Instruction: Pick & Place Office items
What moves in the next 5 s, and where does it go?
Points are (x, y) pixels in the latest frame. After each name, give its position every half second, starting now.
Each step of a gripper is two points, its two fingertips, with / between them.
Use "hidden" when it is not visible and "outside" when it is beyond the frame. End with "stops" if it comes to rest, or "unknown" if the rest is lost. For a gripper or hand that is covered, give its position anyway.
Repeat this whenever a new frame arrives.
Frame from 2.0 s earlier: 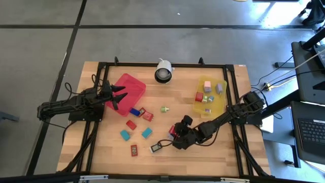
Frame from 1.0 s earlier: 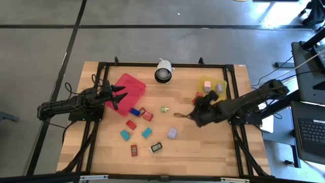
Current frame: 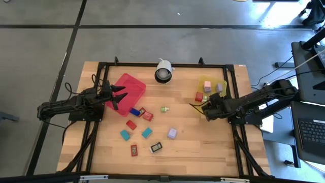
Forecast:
robot's left gripper: (125, 88)/(128, 93) (125, 87)/(128, 93) (125, 86)/(127, 92) (129, 91)/(129, 97) (137, 97)/(137, 103) (142, 110)/(141, 118) (143, 114)/(141, 122) (141, 112)/(138, 119) (139, 109)/(136, 116) (139, 111)/(136, 116) (143, 99)/(143, 105)
robot's right gripper: (209, 102)/(215, 100) (207, 102)/(214, 99) (203, 102)/(212, 98) (197, 96)/(206, 91) stops

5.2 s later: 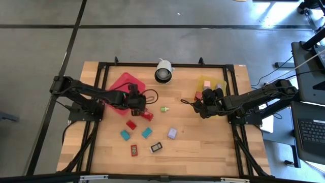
robot's left gripper: (141, 94)/(142, 99) (122, 88)/(125, 93) (122, 94)/(125, 98) (122, 91)/(126, 97) (130, 94)/(132, 100) (137, 118)/(135, 125) (136, 126)/(132, 132) (135, 123)/(132, 130) (136, 122)/(133, 129) (136, 122)/(133, 129) (139, 121)/(139, 124)
robot's right gripper: (196, 97)/(205, 91) (195, 101)/(204, 95) (195, 106)/(203, 100) stops

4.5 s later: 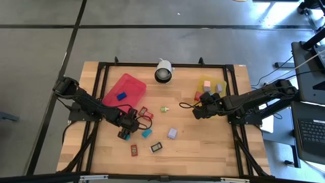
robot's left gripper: (136, 122)/(133, 129) (139, 121)/(139, 124) (145, 120)/(144, 122) (139, 119)/(139, 125) (137, 118)/(137, 125) (137, 120)/(138, 125) (137, 113)/(138, 118) (120, 95)/(123, 99) (111, 94)/(114, 98) (114, 94)/(118, 98) (118, 95)/(123, 99)

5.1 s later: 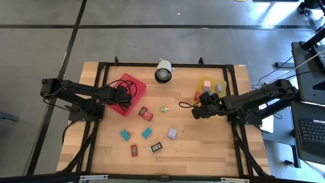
robot's left gripper: (118, 95)/(123, 99) (136, 102)/(138, 108) (140, 127)/(138, 134) (134, 140)/(130, 147) (129, 137)/(125, 143) (130, 133)/(127, 138) (130, 133)/(126, 138) (132, 130)/(128, 136) (131, 130)/(129, 136) (131, 128)/(129, 136) (130, 128)/(128, 135)

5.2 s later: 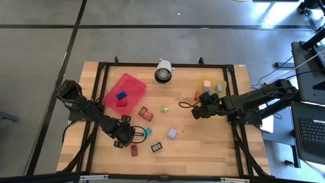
robot's left gripper: (130, 129)/(128, 135) (133, 127)/(132, 133) (144, 110)/(145, 115) (135, 88)/(138, 92) (123, 88)/(125, 92) (122, 89)/(125, 94) (121, 88)/(124, 92) (129, 87)/(132, 92) (142, 103)/(145, 108) (145, 115)/(146, 120) (142, 127)/(143, 132)

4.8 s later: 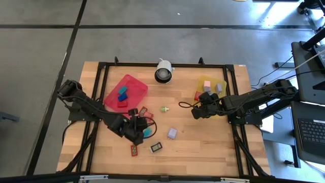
robot's left gripper: (144, 122)/(145, 127) (138, 136)/(138, 141) (139, 149)/(137, 155) (140, 148)/(139, 154) (143, 141)/(146, 144) (133, 145)/(138, 146) (131, 148)/(138, 149) (131, 148)/(138, 149) (130, 148)/(137, 150) (131, 149)/(133, 150) (138, 136)/(140, 137)

